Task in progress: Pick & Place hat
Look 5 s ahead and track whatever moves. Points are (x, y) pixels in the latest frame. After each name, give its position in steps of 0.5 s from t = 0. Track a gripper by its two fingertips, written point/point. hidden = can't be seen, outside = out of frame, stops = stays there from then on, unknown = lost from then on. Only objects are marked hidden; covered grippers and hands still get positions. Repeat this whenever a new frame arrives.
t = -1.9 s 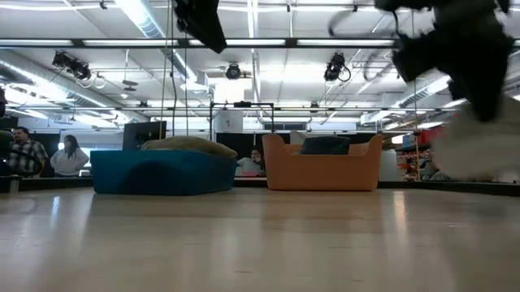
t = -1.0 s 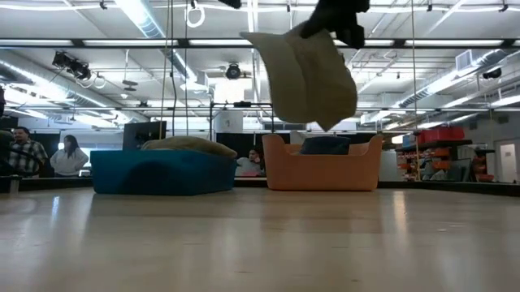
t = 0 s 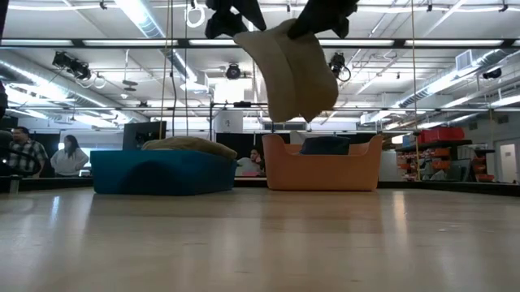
tan baseball cap: (291, 71) (272, 71) (254, 71) (233, 63) (214, 71) (210, 109) (223, 90) (219, 96) (209, 113) (196, 120) (183, 125)
robot's left gripper: (254, 45)/(263, 30) (260, 48)/(265, 38) (261, 43)/(262, 43) (223, 24)/(224, 23) (196, 37)/(196, 37) (200, 96)/(200, 95) (209, 61)/(209, 60) (200, 89)/(201, 88) (189, 102)/(189, 101) (185, 107)/(186, 104) (167, 131)/(174, 121)
robot's right gripper: (290, 37)/(290, 37) (290, 37)/(290, 37) (293, 41)/(295, 44) (315, 22)/(320, 32) (322, 27)/(326, 38) stops

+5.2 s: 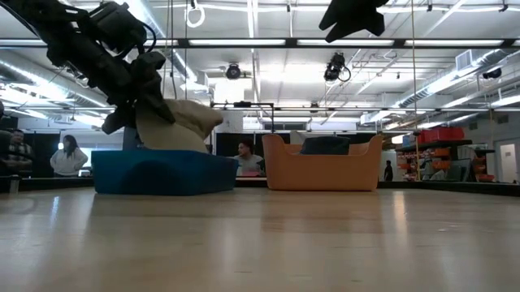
tan baseball cap: (177, 127) (179, 126) (182, 125) (179, 129) (173, 136) (166, 142) (166, 142) (167, 140) (166, 141) (166, 142) (167, 136)
robot's left gripper: (164, 134)/(174, 121) (155, 113)/(165, 104) (156, 118)/(165, 109) (141, 113)/(150, 105) (142, 107)/(149, 101) (159, 130)/(165, 128) (166, 143)/(170, 141) (177, 135)/(177, 134) (188, 116)/(193, 109) (182, 134)/(192, 130) (191, 141)/(192, 141)
robot's right gripper: (321, 29)/(326, 41) (321, 30)/(326, 40) (321, 29)/(325, 40) (272, 4)/(278, 15) (212, 73)/(213, 73) (216, 120)/(217, 120) (234, 77)/(234, 77) (248, 55)/(248, 55) (251, 59)/(251, 59) stops

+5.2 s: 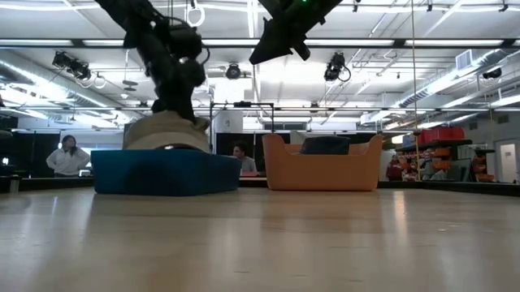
tan baseball cap: (167, 134) (178, 137) (186, 141) (189, 142) stops
robot's left gripper: (193, 127)/(194, 126) (196, 109)/(195, 109) (200, 141)/(200, 140) (204, 144)/(204, 141) (203, 95)/(205, 88) (194, 86)/(195, 82) (156, 24)/(156, 24) (156, 63)/(156, 63) (136, 115)/(136, 115) (139, 120)/(139, 120) (139, 121)/(138, 120)

